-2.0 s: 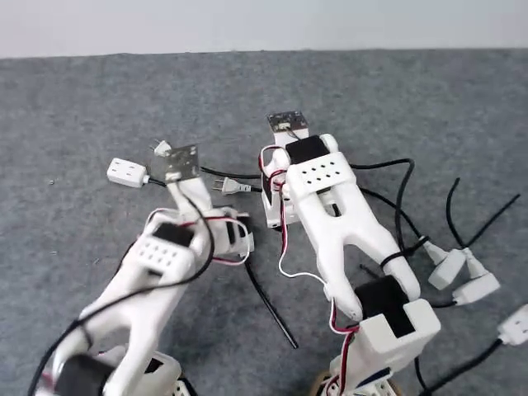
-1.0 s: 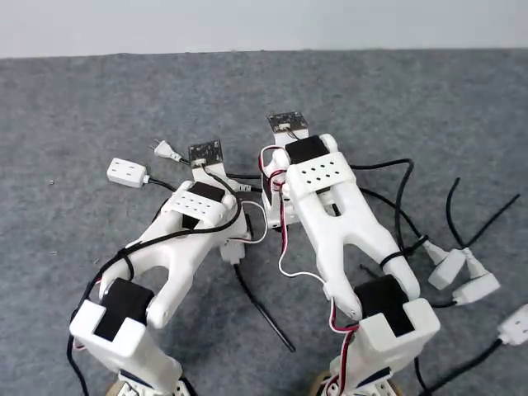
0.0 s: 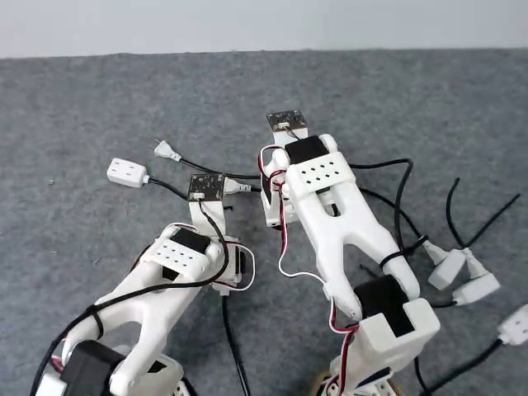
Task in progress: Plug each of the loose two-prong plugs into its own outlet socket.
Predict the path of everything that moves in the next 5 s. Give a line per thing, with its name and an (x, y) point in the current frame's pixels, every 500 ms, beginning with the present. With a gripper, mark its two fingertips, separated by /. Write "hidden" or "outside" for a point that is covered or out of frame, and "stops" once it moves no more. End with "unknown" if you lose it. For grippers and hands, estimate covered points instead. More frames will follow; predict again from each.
white two-prong plug with black cord: (233, 186) (233, 186) (233, 186) (234, 186) (236, 186) (247, 197) (261, 206) (278, 214) (294, 223) stops
left gripper: (212, 266)/(238, 266) (196, 259)/(237, 256) (180, 252)/(235, 246) (169, 248)/(233, 239) stops
right gripper: (297, 215)/(309, 212) (308, 204)/(321, 204) (319, 193)/(334, 197) (327, 187)/(341, 192) (333, 189)/(341, 192) (342, 186)/(349, 189) (350, 177)/(357, 179) (357, 163)/(364, 164) (365, 150)/(371, 148) (352, 145)/(358, 146) (327, 165)/(340, 170)

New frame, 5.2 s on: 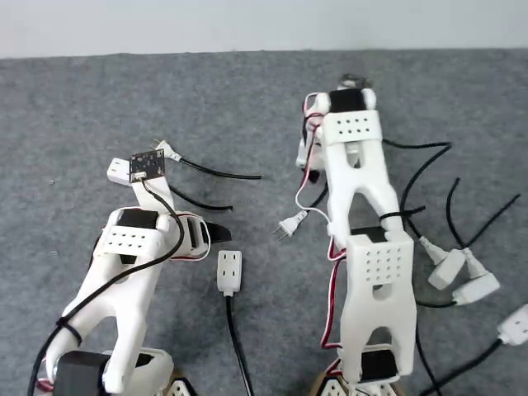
white two-prong plug with black cord: (291, 224) (291, 224) (292, 225) (297, 228) (303, 234) (306, 236) (306, 236) (306, 237) (295, 229) (272, 221) (261, 234)
left gripper: (167, 247)/(232, 237) (170, 250)/(233, 251) (170, 251)/(233, 253) (170, 251)/(233, 253) (170, 251)/(233, 253) (170, 251)/(233, 253) (170, 251)/(233, 253) (170, 251)/(231, 253) (170, 251)/(211, 254) (170, 252)/(187, 257) (170, 253)/(186, 260)
right gripper: (314, 180)/(332, 186) (294, 208)/(315, 213) (289, 215)/(310, 219) (291, 219)/(310, 220) (294, 225)/(311, 220) (296, 227)/(312, 221) (297, 229)/(312, 222) (298, 229)/(312, 223) (286, 220)/(300, 214) (263, 211)/(276, 205) (251, 226)/(264, 218)

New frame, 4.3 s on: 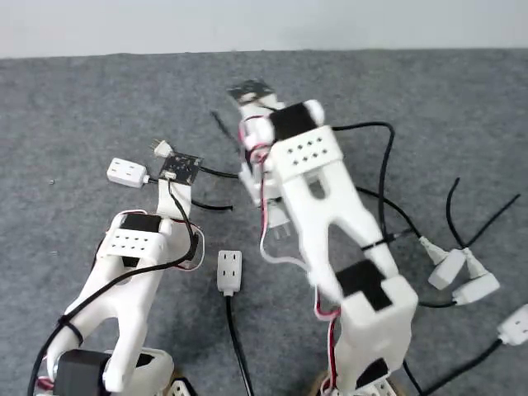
white two-prong plug with black cord: (277, 215) (265, 229) (254, 242) (242, 255) (236, 250) (232, 243) (231, 245) (228, 248) (226, 249) (222, 249) hidden
left gripper: (170, 252)/(188, 257) (170, 253)/(186, 259) (170, 254)/(185, 261) (170, 255)/(183, 263) (164, 276)/(178, 287) (143, 258)/(162, 262) (125, 240)/(145, 232) (120, 236)/(141, 227) (120, 236)/(140, 227) (120, 236)/(140, 227) (107, 238)/(125, 226)
right gripper: (267, 205)/(281, 200) (255, 220)/(269, 213) (244, 235)/(256, 226) (232, 249)/(243, 239) (227, 244)/(239, 235) (225, 238)/(238, 232) (223, 241)/(237, 236) (221, 244)/(235, 239) (218, 245)/(232, 239) (212, 253)/(226, 246) (207, 268)/(219, 260)

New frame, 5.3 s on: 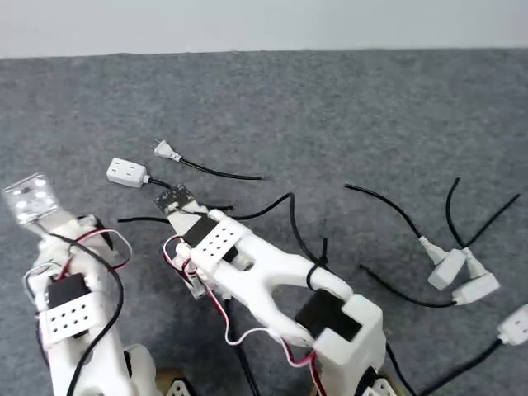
white outlet socket with thick black cord: (220, 280) hidden hidden hidden hidden (470, 280) stops
white two-prong plug with black cord: hidden hidden hidden (441, 253) (445, 255) (451, 257) stops
joined white plug and socket pair: (476, 283) (476, 283) hidden (483, 288) stops
left gripper: (89, 240)/(103, 225) (81, 238)/(93, 222) (78, 235)/(88, 219) (81, 235)/(97, 208) (87, 221)/(107, 192) (93, 197)/(111, 177) (113, 174)/(137, 151) (110, 174)/(130, 154) (116, 174)/(138, 157) (121, 174)/(144, 159) (121, 174)/(143, 161)
right gripper: (204, 275)/(215, 266) (234, 248)/(247, 240) (352, 219)/(365, 215) (436, 234)/(448, 236) (412, 248)/(427, 250) (357, 240)/(378, 238) stops

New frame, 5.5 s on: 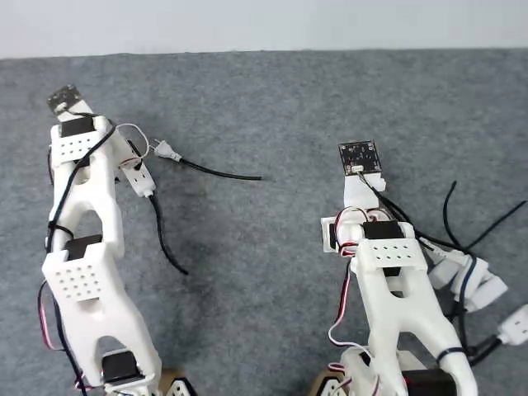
white outlet socket with curved black cord: (139, 177) (139, 179) (142, 182) (157, 199) (171, 219) (183, 239) (195, 259) stops
left gripper: (121, 174)/(142, 163) (125, 183)/(157, 169) (130, 185)/(157, 174) (146, 200)/(174, 191) (159, 219)/(187, 213) (171, 239)/(199, 236) (183, 258)/(210, 258) (184, 259)/(233, 267) (174, 257)/(238, 255) (152, 251)/(214, 234) (127, 244)/(183, 218)
right gripper: (356, 240)/(377, 238) (356, 241)/(377, 239) (356, 241)/(377, 239) (356, 241)/(377, 239) (356, 241)/(377, 239) (356, 241)/(377, 239) (356, 241)/(377, 239) (356, 241)/(377, 239) (347, 237)/(368, 238) (320, 216)/(341, 218) (284, 186)/(305, 185)

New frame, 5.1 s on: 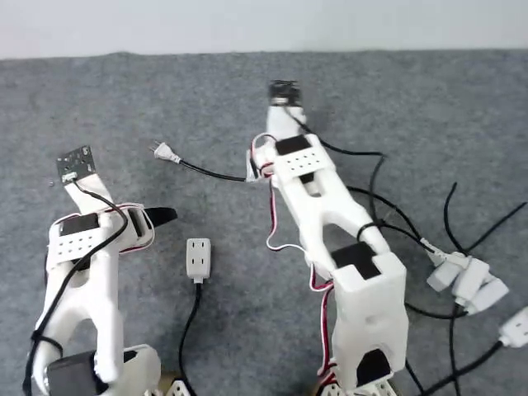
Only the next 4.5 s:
white two-prong plug with black cord: (167, 153) (167, 153) (167, 153) (167, 153) (174, 156) (188, 162) (226, 173) (248, 184) (251, 188) (251, 188)
right gripper: (276, 180)/(298, 178) (272, 182)/(287, 167) (262, 186)/(272, 170) (252, 189)/(257, 172) (256, 189)/(259, 179) (265, 184)/(268, 177) (294, 179)/(299, 173) (311, 219)/(317, 213) (314, 246)/(319, 240) (317, 247)/(323, 240)

